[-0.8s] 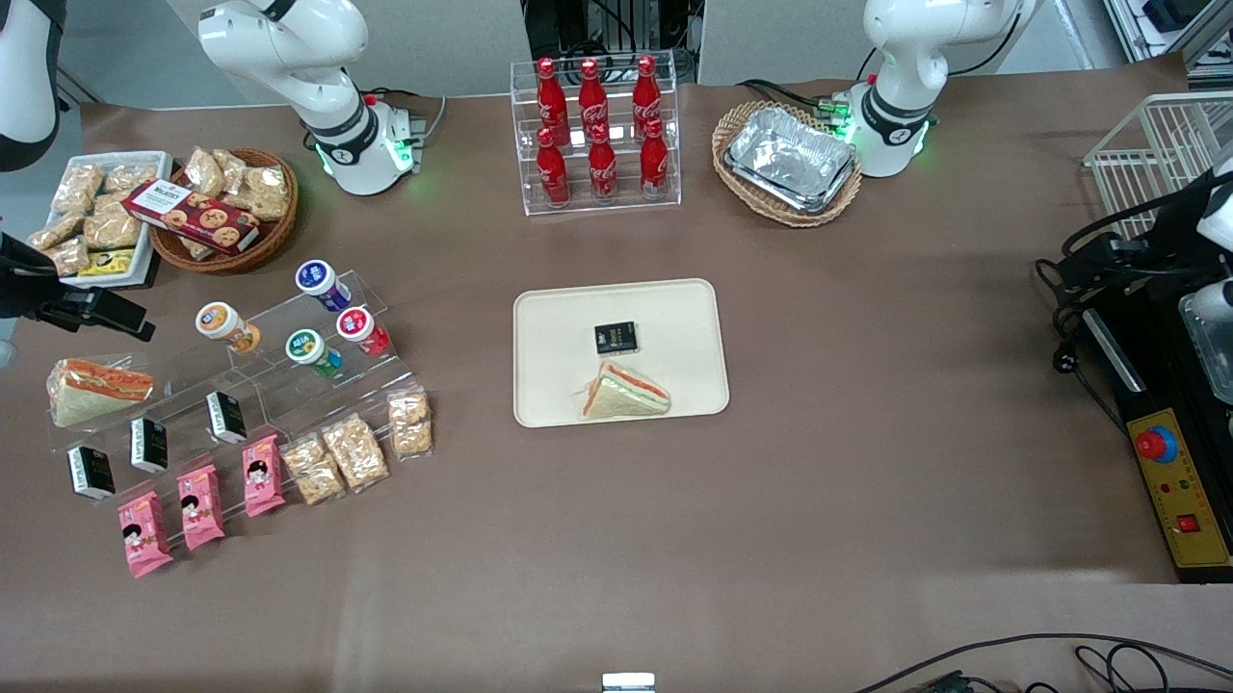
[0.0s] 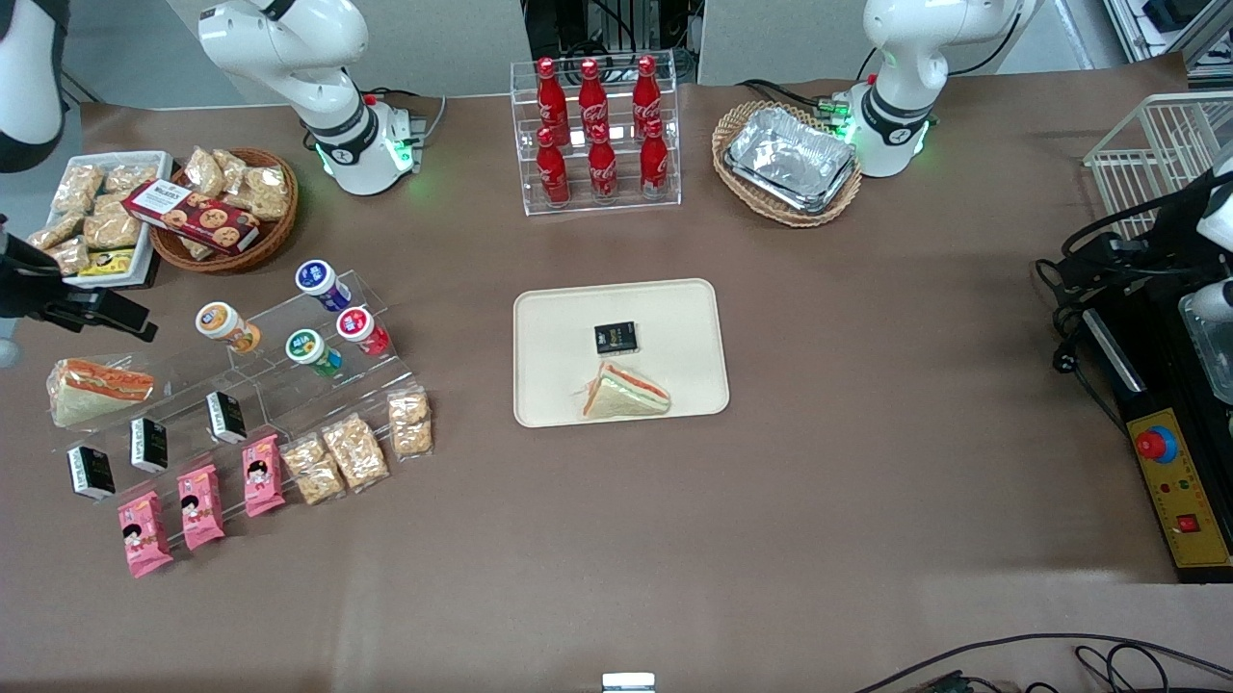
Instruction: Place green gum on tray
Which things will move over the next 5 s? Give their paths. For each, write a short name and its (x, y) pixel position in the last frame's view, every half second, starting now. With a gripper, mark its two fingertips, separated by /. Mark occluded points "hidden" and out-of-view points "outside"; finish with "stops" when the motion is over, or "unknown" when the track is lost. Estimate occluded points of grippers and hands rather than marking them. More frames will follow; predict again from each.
gripper: (90, 327)/(154, 335) (193, 302)/(253, 301) (215, 303)/(274, 301) (263, 336)/(316, 334) (275, 345)/(326, 344) (282, 344)/(329, 343) (289, 341)/(334, 340) (288, 345)/(334, 344) (291, 349)/(329, 349) stops

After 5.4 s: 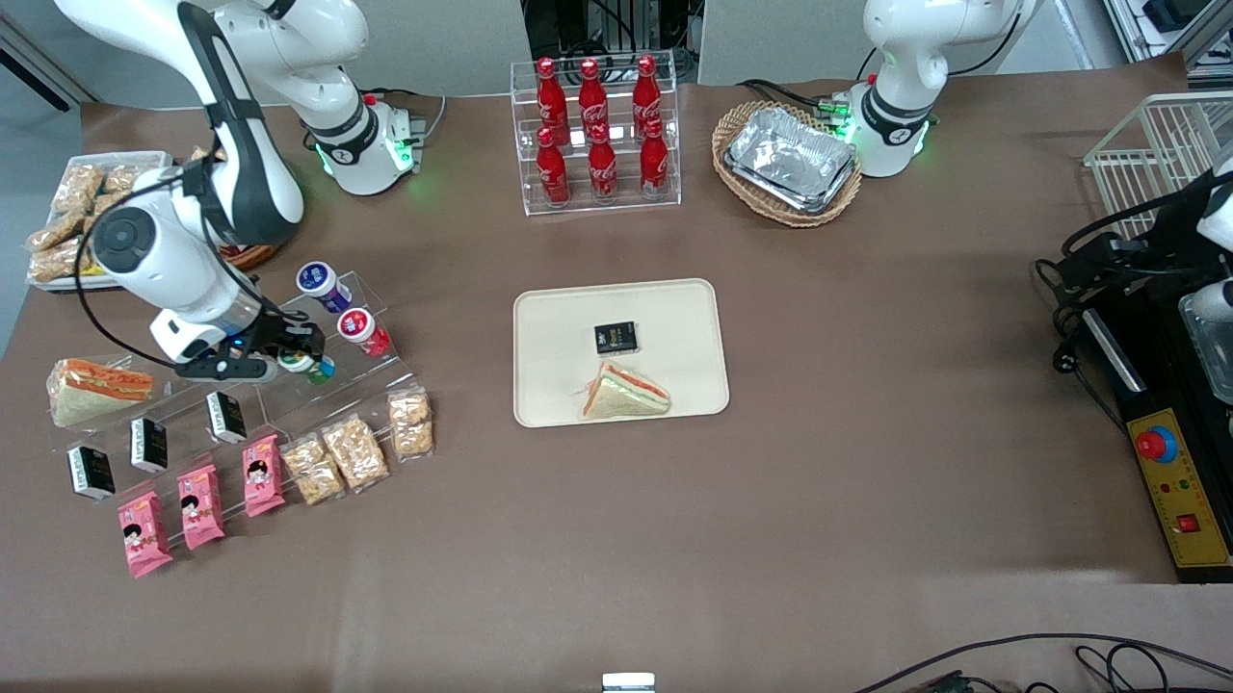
green gum bottle with white lid: (306, 362) (249, 335) (336, 292) (494, 304) (522, 311) (550, 317) stops
gripper: (288, 358)/(320, 358) (218, 324)/(257, 323) (312, 276)/(353, 277) (472, 289)/(510, 293) (533, 318)/(565, 322) (532, 320)/(563, 324) (539, 313)/(570, 316) (528, 322)/(578, 325) (422, 366)/(478, 370) (182, 346)/(246, 357) (106, 334)/(174, 347)

